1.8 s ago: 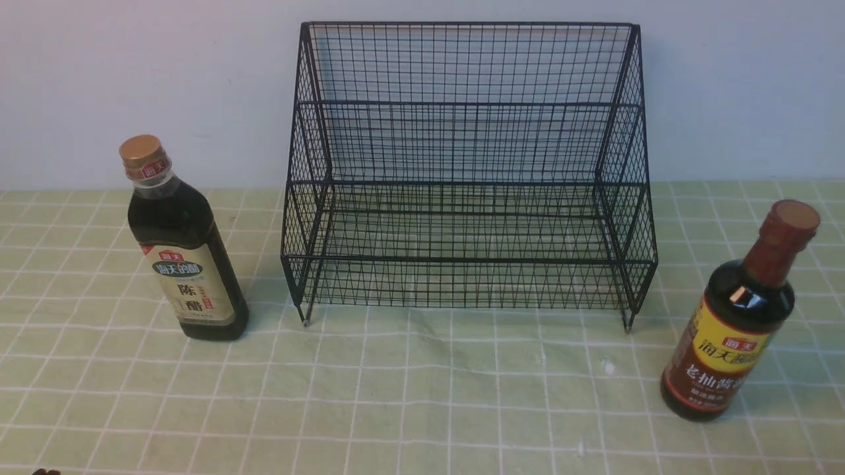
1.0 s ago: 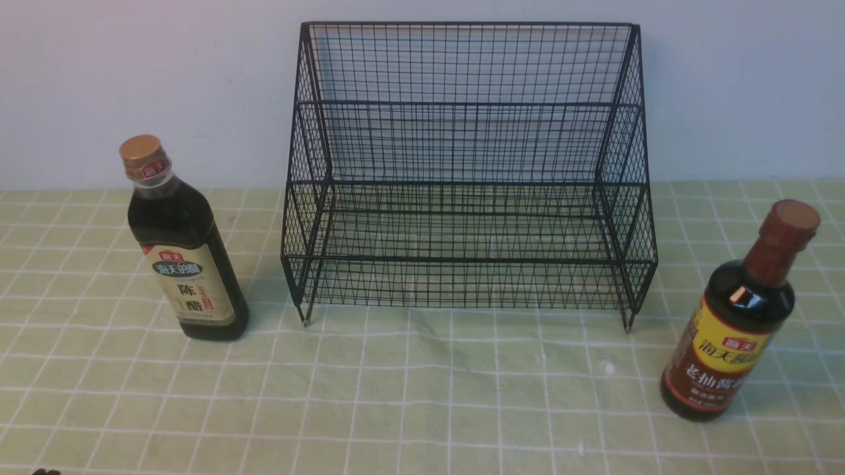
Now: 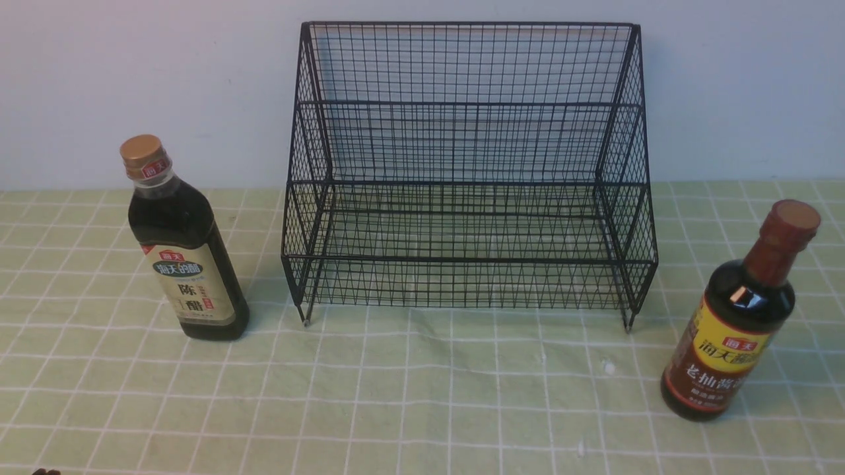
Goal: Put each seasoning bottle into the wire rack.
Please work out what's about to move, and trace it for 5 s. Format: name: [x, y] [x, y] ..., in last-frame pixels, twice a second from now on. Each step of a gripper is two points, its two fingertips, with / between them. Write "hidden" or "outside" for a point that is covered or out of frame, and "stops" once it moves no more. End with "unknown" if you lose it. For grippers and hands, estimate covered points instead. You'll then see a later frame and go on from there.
soy sauce bottle with yellow label: [734, 321] [734, 321] [734, 321] [734, 321] [734, 321] [746, 254] [760, 170] [697, 160] [664, 175] [634, 190] [624, 195]
robot's right gripper: outside outside [785, 196]/[813, 195] [747, 227]/[816, 217] [738, 258]/[803, 243] [744, 262]/[776, 253] [811, 98]/outside [702, 41]/[733, 34] [666, 9]/[696, 2] [625, 98]/[649, 91] [624, 119]/[652, 113]

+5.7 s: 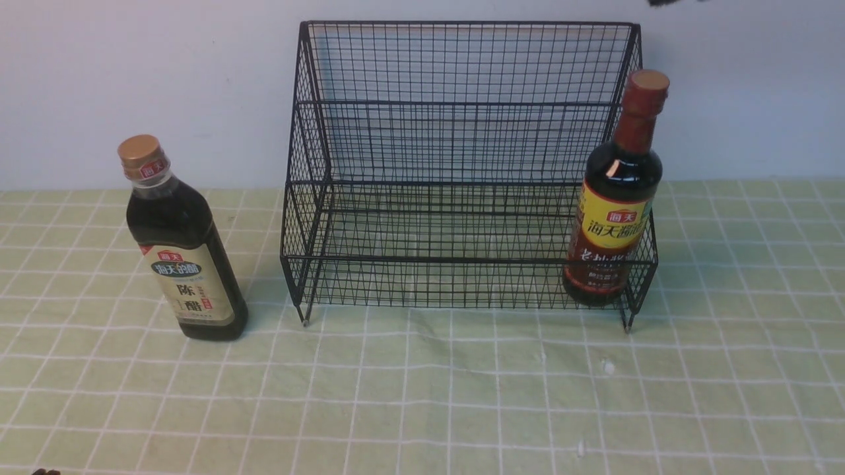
robot's left gripper: outside outside outside outside outside outside outside [42, 472]/[42, 472] outside [27, 167]/[100, 169] [122, 128]/[193, 131]

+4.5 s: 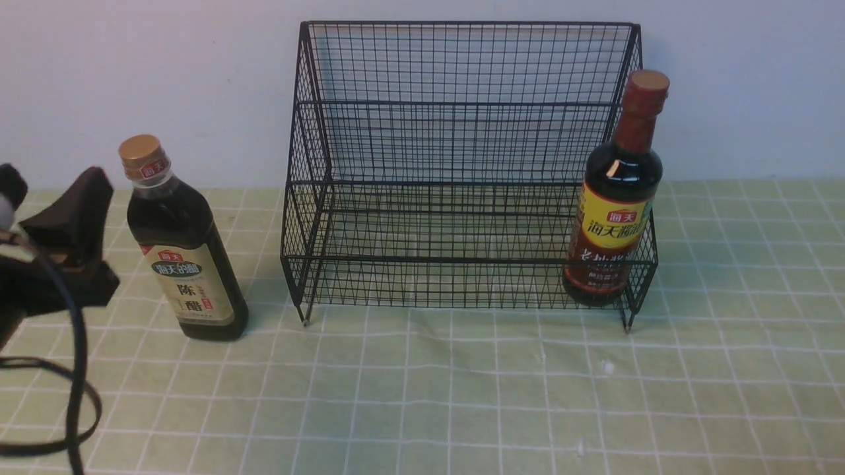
vinegar bottle with beige label: [184, 245] [184, 245] [177, 233] [166, 160] [251, 63] [327, 60] [344, 126] [358, 149] [366, 154] stops
robot's left gripper: [27, 167]/[100, 169] [122, 128]/[193, 131] [141, 140]/[176, 139] outside outside outside [332, 10]/[365, 8] [340, 31]/[378, 30] outside [391, 49]/[394, 51] [406, 144]/[406, 144]

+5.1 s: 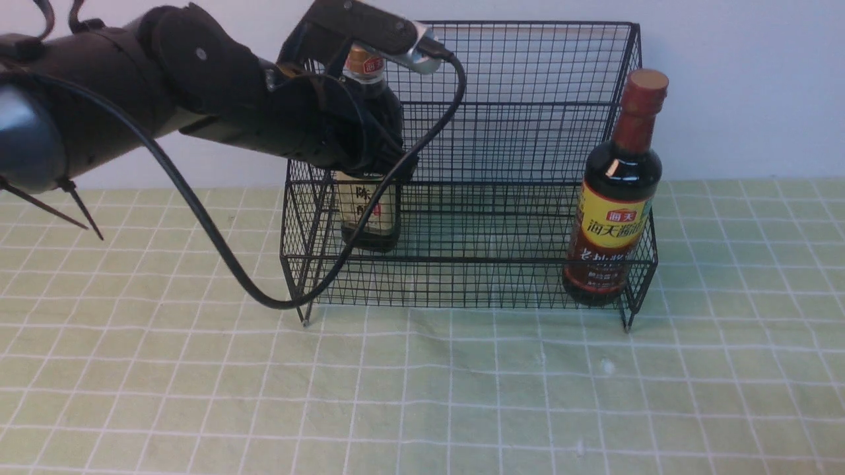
robot's left gripper: [406, 148]/[406, 148] [375, 158]/[375, 158] [383, 166]/[383, 166] [391, 171]/[391, 171] [398, 175]/[398, 175] [399, 171]/[399, 171] [376, 175]/[376, 175] [214, 227]/[214, 227] outside outside outside

